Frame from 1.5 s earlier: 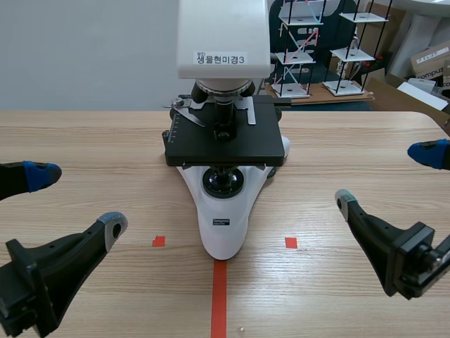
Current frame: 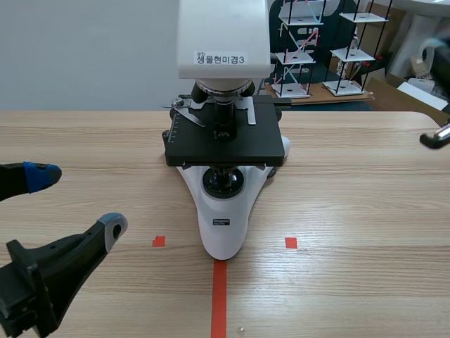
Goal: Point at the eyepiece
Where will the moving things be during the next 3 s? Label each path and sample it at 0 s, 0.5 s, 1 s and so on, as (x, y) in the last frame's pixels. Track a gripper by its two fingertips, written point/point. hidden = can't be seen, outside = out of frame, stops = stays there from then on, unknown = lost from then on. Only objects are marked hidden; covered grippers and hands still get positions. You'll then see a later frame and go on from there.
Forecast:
robot's right gripper: (435, 40)/(439, 38) outside outside outside outside stops

